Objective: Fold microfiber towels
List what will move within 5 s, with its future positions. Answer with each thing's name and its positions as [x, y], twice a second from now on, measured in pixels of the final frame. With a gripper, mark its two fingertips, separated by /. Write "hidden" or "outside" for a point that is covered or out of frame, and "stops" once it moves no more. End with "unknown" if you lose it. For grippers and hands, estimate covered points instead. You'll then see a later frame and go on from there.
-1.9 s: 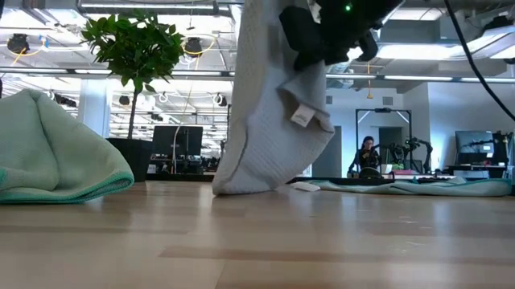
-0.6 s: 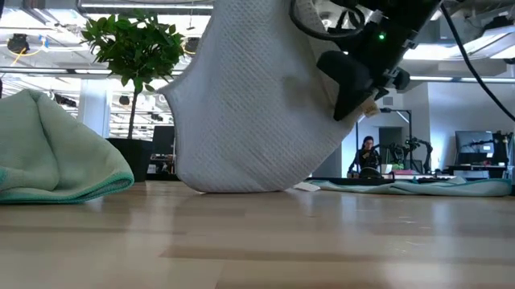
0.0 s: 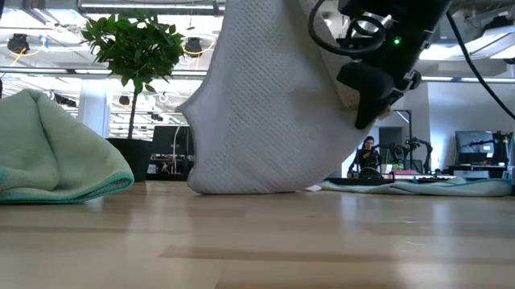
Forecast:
gray microfiber towel: [270, 100] [274, 95] [294, 91] [298, 93] [298, 104] [299, 121] [310, 140] [322, 164] [329, 190] [330, 195] [330, 195]
robot's left gripper: outside outside outside outside [205, 23]/[205, 23] [160, 45]/[160, 45] [137, 70]/[137, 70] [129, 79]/[129, 79] stops
robot's right gripper: [358, 127]/[359, 127] [364, 90]/[364, 90] [354, 51]/[354, 51] [339, 31]/[339, 31] [368, 72]/[368, 72] [409, 97]/[409, 97] [461, 131]/[460, 131] [496, 140]/[488, 142] [511, 133]/[489, 140] [347, 132]/[356, 134] [340, 173]/[350, 170]

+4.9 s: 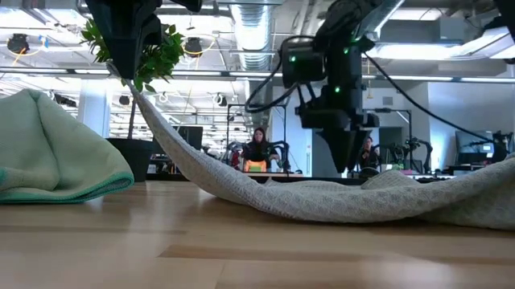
gray microfiber towel: [330, 195] [330, 195] [329, 195] [329, 195] [328, 195] [294, 193] [294, 193] [286, 192] [266, 190] stops
robot's left gripper: [127, 78]/[127, 78] [126, 78]/[126, 78] [127, 78]/[127, 78] [126, 78]/[126, 78] [119, 77]/[119, 77] [95, 84]/[95, 84] [96, 84]/[96, 84] [92, 83]/[92, 83] [102, 86]/[102, 86] [110, 89]/[110, 89] [112, 89]/[112, 89]
robot's right gripper: [340, 172]/[350, 169] [355, 176]/[361, 175] [377, 180]/[380, 180] [422, 161]/[415, 166] [444, 149]/[431, 152] [396, 154]/[386, 159] [333, 181]/[326, 182] [311, 191]/[309, 189] [311, 168]/[310, 165] [392, 83]/[365, 93] [448, 132]/[396, 143]

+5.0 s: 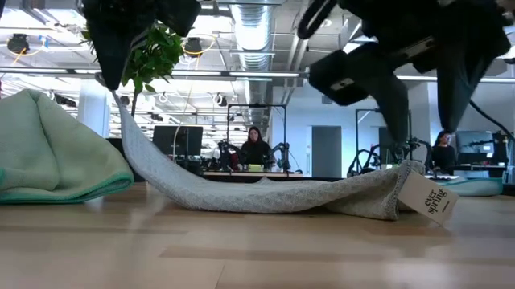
gray microfiber towel: [267, 192] [267, 192] [267, 192] [269, 192] [269, 192] [270, 192] [271, 193] [293, 189] [309, 172] [323, 168] [338, 176]
robot's left gripper: [112, 89]/[112, 89] [109, 88]/[109, 88] [112, 88]/[112, 88] [112, 88]/[112, 88] [112, 88]/[112, 88] [112, 88]/[112, 88] [112, 88]/[112, 88] [115, 89]/[115, 89] [167, 68]/[167, 68] [207, 79]/[207, 79] [235, 110]/[235, 110]
robot's right gripper: [448, 132]/[396, 143] [429, 151]/[381, 156] [433, 159]/[388, 162] [421, 161]/[406, 162] [433, 158]/[422, 160] [446, 158]/[391, 164] [455, 187]/[409, 191] [430, 166]/[428, 166] [401, 119]/[401, 119] [416, 116]/[416, 116] [425, 139]/[425, 139]

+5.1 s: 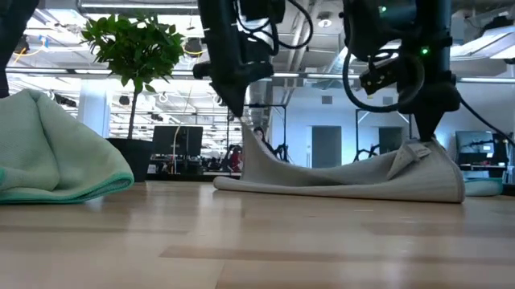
gray microfiber towel: [340, 177] [348, 181] [350, 182] [343, 187] stops
robot's left gripper: [240, 116]/[240, 116] [251, 122]/[254, 123] [247, 110]/[256, 111] [249, 76]/[258, 75] [245, 36]/[255, 34] [236, 36]/[245, 34] stops
robot's right gripper: [426, 140]/[426, 140] [417, 146]/[418, 140] [416, 141]/[422, 131] [420, 142]/[420, 139] [338, 185]/[337, 175] [336, 185]/[335, 171] [352, 177]/[351, 162] [362, 176]/[357, 161] [367, 166]/[362, 155] [386, 180]/[383, 169] [386, 183]/[386, 171]

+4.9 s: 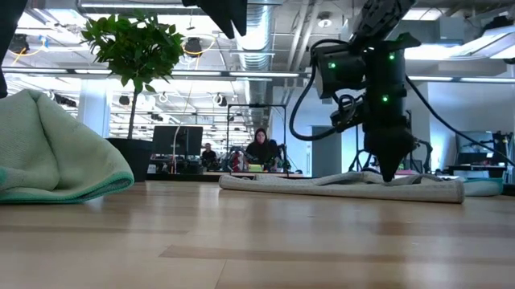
robot's right gripper: [387, 181]/[386, 170] [397, 175]/[395, 161] [398, 176]/[395, 165] [409, 189]/[405, 177] [418, 180]/[414, 166] [426, 166]/[422, 150] [341, 154]/[336, 145] [291, 169]/[288, 161] [292, 176]/[286, 168] [289, 183]/[283, 174] [287, 188]/[282, 178]

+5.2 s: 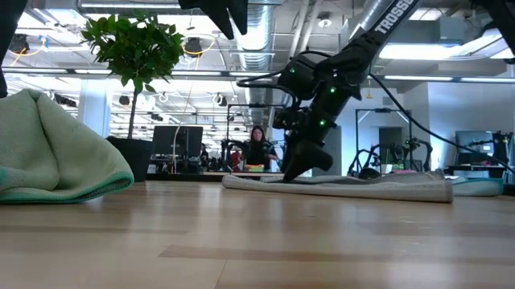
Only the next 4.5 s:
gray microfiber towel: [340, 187] [339, 188] [339, 189] [339, 189] [339, 189] [339, 189] [339, 189] [339, 189] [339, 189] [324, 186]
robot's left gripper: [232, 39]/[243, 35] [232, 39]/[243, 35] [230, 43]/[240, 39] [240, 101]/[244, 100] [242, 157]/[237, 161] [234, 176]/[229, 182] [237, 182]/[230, 190] [235, 186]/[229, 193] [230, 191]/[230, 192] [224, 170]/[224, 170]
robot's right gripper: [285, 182]/[281, 171] [292, 176]/[293, 166] [311, 142]/[311, 138] [373, 109]/[363, 116] [381, 66]/[376, 79] [380, 60]/[379, 76] [372, 56]/[373, 73] [371, 56]/[372, 72] [371, 56]/[372, 72] [375, 58]/[376, 75]

